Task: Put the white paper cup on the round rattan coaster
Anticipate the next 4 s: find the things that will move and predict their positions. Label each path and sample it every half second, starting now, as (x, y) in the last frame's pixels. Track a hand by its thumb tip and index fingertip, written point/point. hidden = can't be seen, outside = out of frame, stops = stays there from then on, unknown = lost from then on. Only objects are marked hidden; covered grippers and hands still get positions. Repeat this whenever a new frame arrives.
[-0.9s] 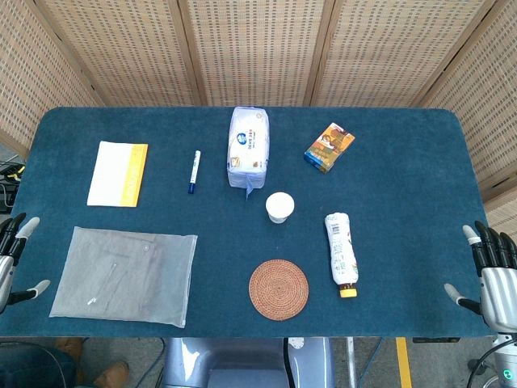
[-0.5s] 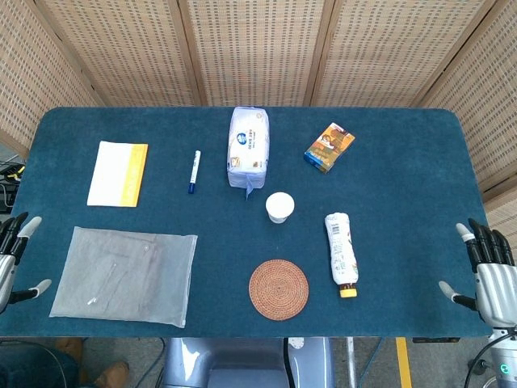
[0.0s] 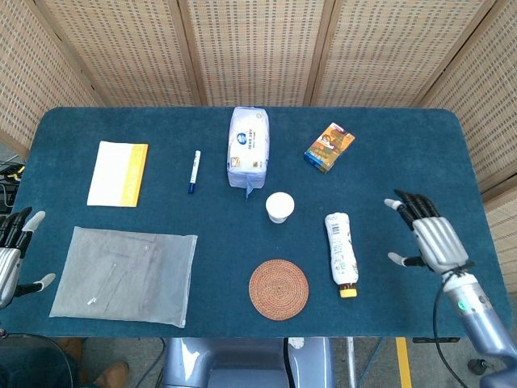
white paper cup: (279, 207) (279, 207) (279, 207) (279, 211) (278, 231) (289, 270) (287, 284) (281, 284) (280, 283)
right robot hand: (389, 255)/(385, 201) (318, 232)/(309, 188) (294, 228)/(284, 191) (279, 226)/(269, 196) (281, 243)/(270, 216) (290, 281)/(278, 257) (288, 296)/(275, 273) (285, 300)/(262, 269) (287, 299)/(258, 254)

